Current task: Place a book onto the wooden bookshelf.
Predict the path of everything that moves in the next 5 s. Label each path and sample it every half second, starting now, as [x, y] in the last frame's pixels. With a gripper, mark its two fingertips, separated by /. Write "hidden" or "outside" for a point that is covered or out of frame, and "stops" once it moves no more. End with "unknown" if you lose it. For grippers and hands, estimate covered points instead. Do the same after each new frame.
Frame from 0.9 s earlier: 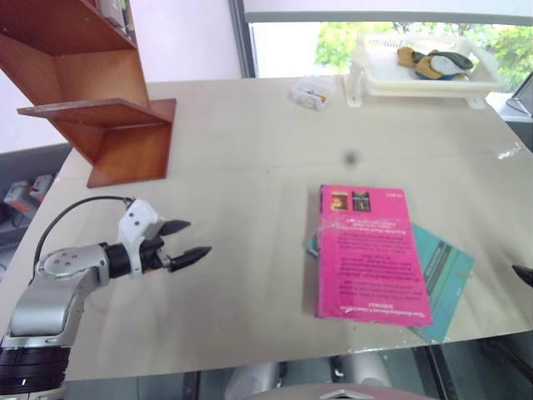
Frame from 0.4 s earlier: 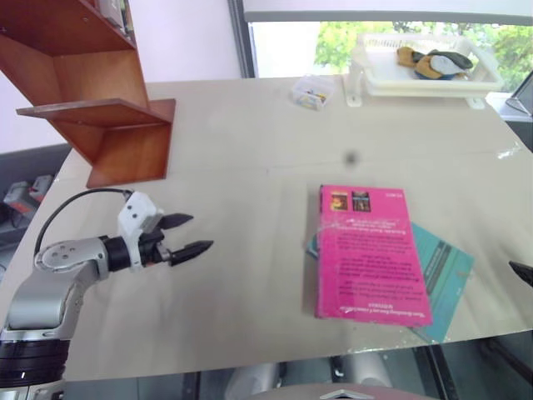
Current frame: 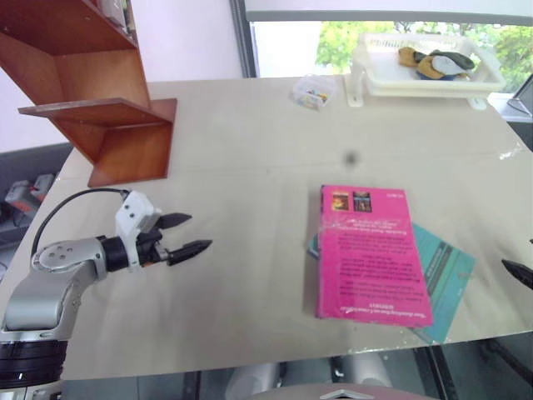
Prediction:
pink book: [367, 252] [367, 252] [350, 246] [344, 244] [343, 244] [336, 240] [324, 237] [316, 234] [307, 233] [297, 233] [290, 231]
teal book: [391, 258] [391, 258] [371, 250] [367, 248] [365, 248] [357, 242] [343, 236] [335, 232] stops
left gripper: [192, 217]/[212, 241] [191, 206]/[209, 233] [189, 200]/[207, 230] [184, 199]/[195, 241] [184, 183]/[190, 236] [185, 177]/[188, 232] [187, 181]/[191, 234] [189, 186]/[195, 237] [188, 190]/[195, 240] [187, 194]/[193, 243] [187, 196]/[193, 244]
right gripper: [530, 241]/[501, 260] [501, 260]/[478, 277] [452, 245]/[433, 264] [425, 235]/[408, 256] [450, 256]/[436, 276] [424, 244]/[411, 266] [413, 224]/[398, 247] [419, 206]/[400, 232] [389, 205]/[374, 236] [350, 208]/[340, 245] [343, 205]/[335, 242]

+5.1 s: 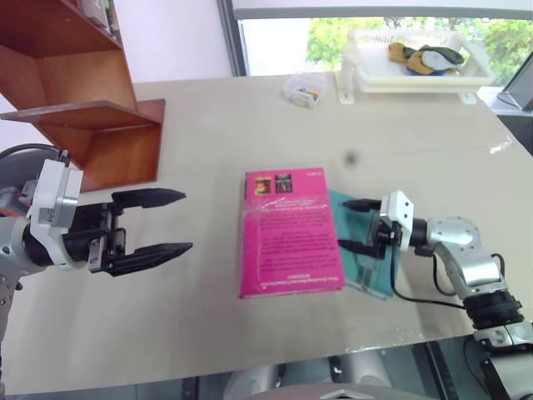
pink book: [289, 231] [291, 230] [289, 231] [293, 230] [296, 230] [310, 225] [276, 87] [210, 57] [153, 51] [108, 70] [87, 82]
left gripper: [187, 196]/[193, 244] [186, 212]/[197, 242] [218, 215]/[225, 219] [254, 248]/[249, 239] [261, 253]/[266, 246] [268, 254]/[273, 251] [233, 139]/[242, 146] [156, 72]/[164, 88] [106, 51]/[109, 70] [74, 65]/[75, 87] [59, 68]/[56, 98]
right gripper: [341, 204]/[334, 242] [393, 208]/[382, 244] [429, 215]/[431, 266] [427, 216]/[433, 272] [432, 212]/[435, 267] [435, 211]/[436, 265] [456, 180]/[458, 230] [491, 131]/[512, 181] [505, 111]/[531, 162] [508, 105]/[531, 157] [508, 102]/[531, 157]

